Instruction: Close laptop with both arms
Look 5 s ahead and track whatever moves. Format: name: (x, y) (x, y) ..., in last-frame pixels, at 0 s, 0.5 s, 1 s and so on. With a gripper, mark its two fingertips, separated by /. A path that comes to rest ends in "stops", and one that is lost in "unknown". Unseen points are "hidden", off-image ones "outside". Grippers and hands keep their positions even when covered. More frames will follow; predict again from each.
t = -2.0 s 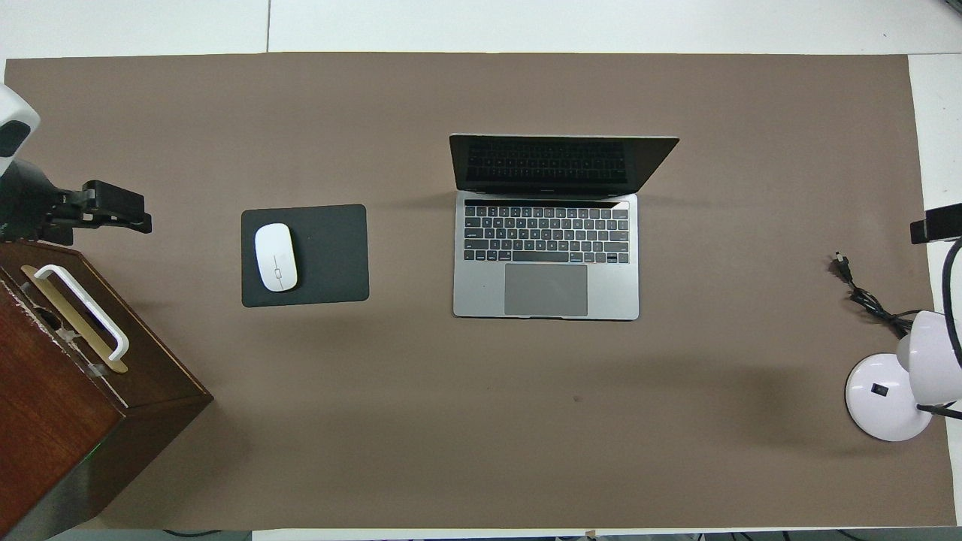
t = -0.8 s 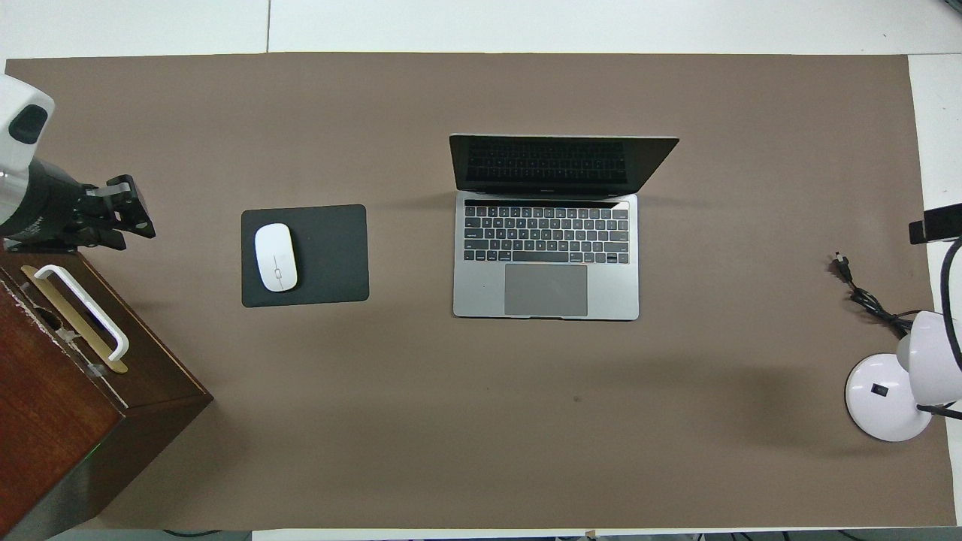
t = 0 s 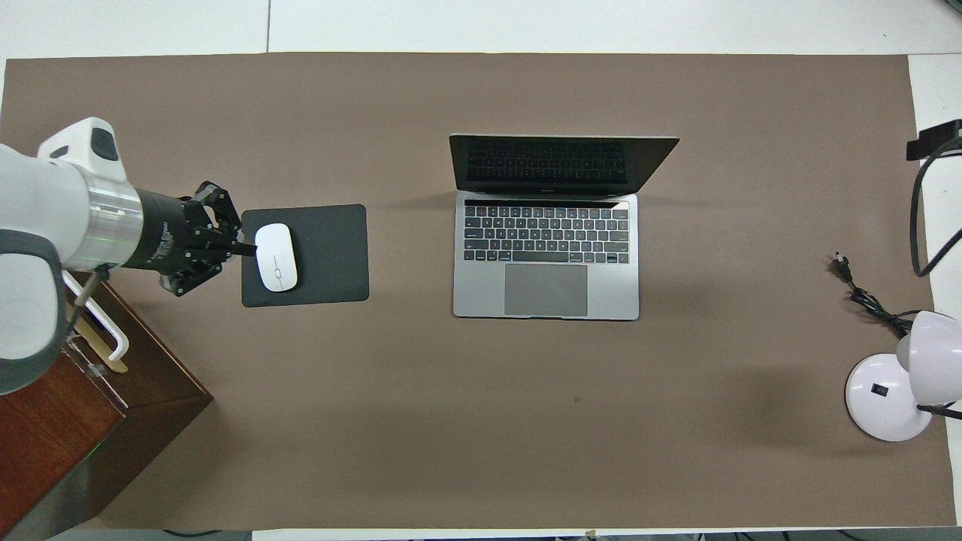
silver laptop: (552, 227) (552, 227) (552, 227) (552, 227) (552, 227) (552, 227) (552, 227) (552, 227) (552, 231) (550, 240) (550, 249)
robot's left gripper: (249, 246)/(249, 246) (310, 247)/(310, 248) (356, 255)/(356, 255) (425, 279)/(425, 279) (454, 295)/(454, 295) (471, 303)/(471, 304) (471, 304)/(471, 304) (471, 304)/(471, 304) (471, 299)/(471, 300) stops
robot's right gripper: outside/(913, 150) (881, 67)/(872, 68) (770, 34)/(769, 34) (667, 40)/(666, 40) (620, 48)/(619, 48) (580, 73)/(579, 73) (569, 101)/(568, 101) (561, 122)/(560, 122) (559, 142)/(558, 142) (556, 163)/(555, 163) (567, 187)/(567, 186)

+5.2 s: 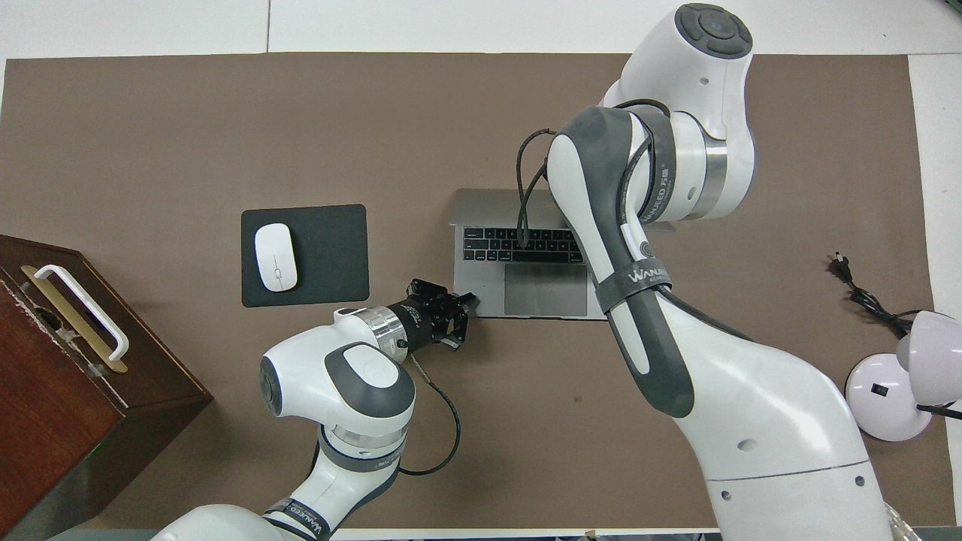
robot's right gripper: (567, 201)/(567, 201) (568, 222)/(568, 222) (572, 243)/(571, 242) (577, 257)/(576, 257) (581, 265)/(580, 264) (579, 275)/(578, 275) (581, 282)/(581, 282) (582, 289)/(582, 289) (583, 292)/(582, 291) stops

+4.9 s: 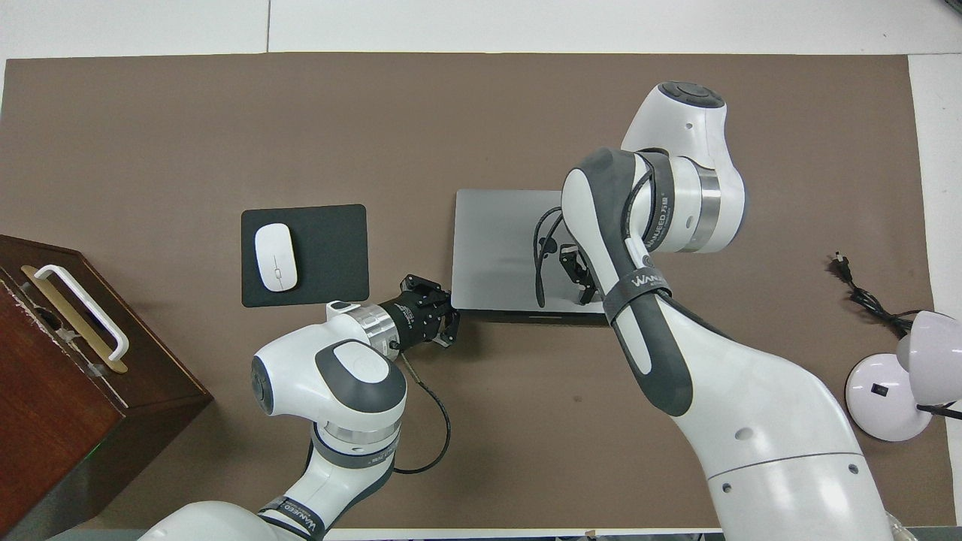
robot's left gripper: (462, 291)/(462, 292) (462, 291)/(462, 292) (462, 291)/(462, 292) (462, 291)/(462, 292) (462, 291)/(462, 292) (454, 286)/(454, 286) (434, 276)/(434, 277) (400, 232)/(401, 233) (367, 176)/(367, 176) (305, 142)/(305, 143) (244, 158)/(244, 158)
robot's right gripper: (584, 296)/(583, 296) (584, 301)/(584, 301) (585, 302)/(585, 302) (586, 302)/(585, 302) (589, 300)/(589, 300) (605, 291)/(605, 290) (691, 248)/(691, 247) (823, 206)/(822, 206) (946, 164)/(905, 163) outside/(901, 152) outside/(882, 178)

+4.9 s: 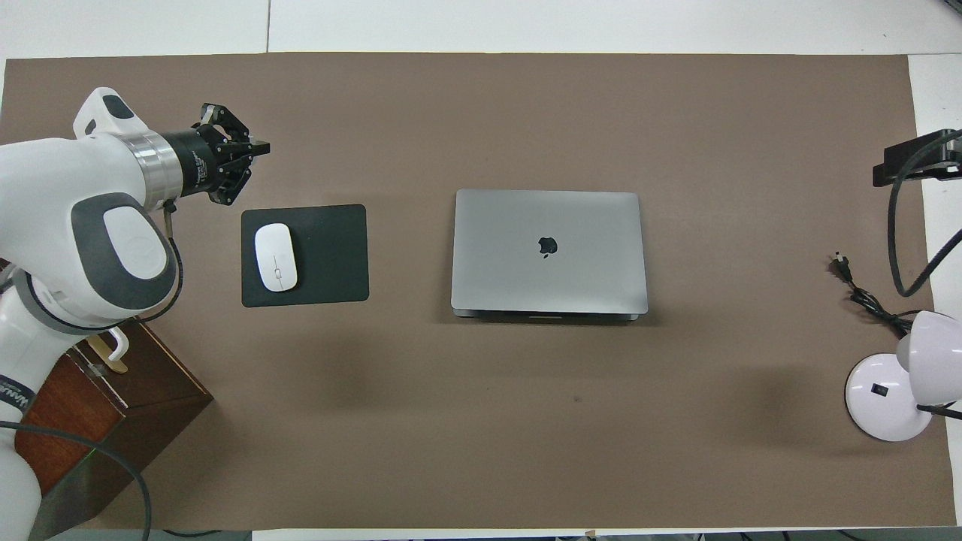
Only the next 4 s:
robot's left gripper: (262, 143)/(262, 144) (190, 206)/(190, 207) (118, 305)/(117, 306) (125, 312)/(94, 320) (155, 279)/(84, 295) (171, 267)/(98, 279) (164, 254)/(88, 265) stops
robot's right gripper: outside/(880, 175) outside/(898, 200) outside/(892, 211) outside/(898, 211) outside/(904, 224) outside/(895, 240) outside/(892, 245) stops

